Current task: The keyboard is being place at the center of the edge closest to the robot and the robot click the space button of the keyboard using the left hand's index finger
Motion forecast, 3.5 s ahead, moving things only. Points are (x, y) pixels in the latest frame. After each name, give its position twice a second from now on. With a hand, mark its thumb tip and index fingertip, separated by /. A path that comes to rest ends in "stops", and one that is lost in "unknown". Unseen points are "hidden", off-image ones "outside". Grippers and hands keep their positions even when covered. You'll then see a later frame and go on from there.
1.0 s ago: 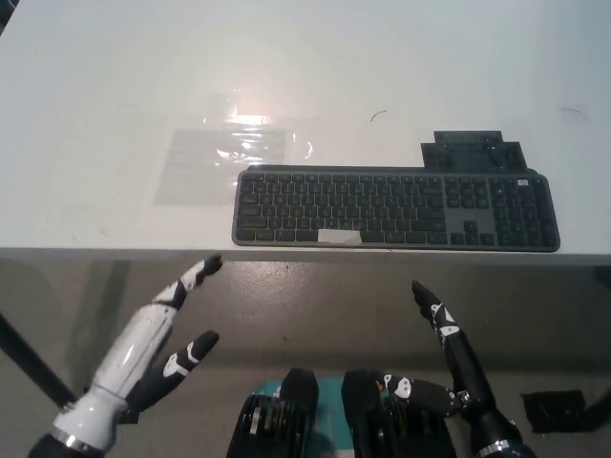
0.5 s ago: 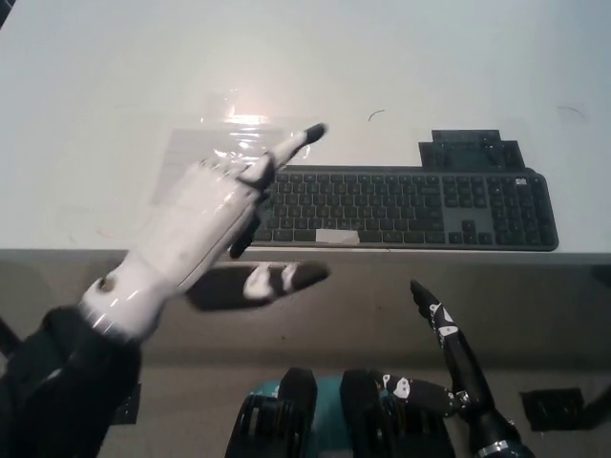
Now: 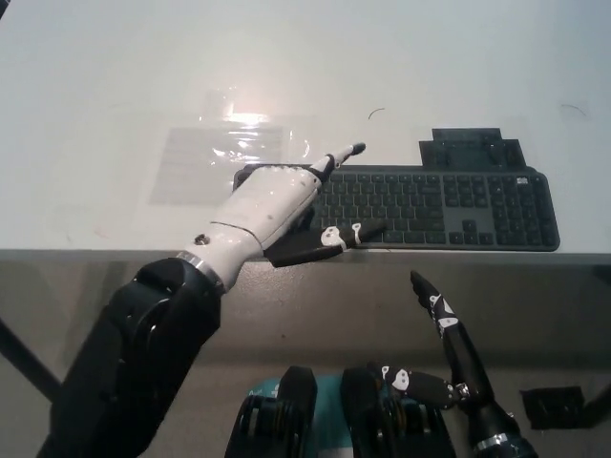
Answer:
left robot hand: (385, 225)/(364, 146) (383, 248)/(356, 185) (366, 267)/(333, 219) (364, 276)/(331, 229) (375, 289)/(342, 230) (406, 323)/(382, 238) (342, 317)/(334, 199) (264, 375)/(269, 311)
right robot hand: (369, 365)/(412, 273) (371, 363)/(414, 270) (372, 361)/(416, 269) (372, 356)/(418, 265) (374, 352)/(419, 261) (375, 356)/(421, 265) (376, 359)/(421, 268) (376, 364)/(421, 273)

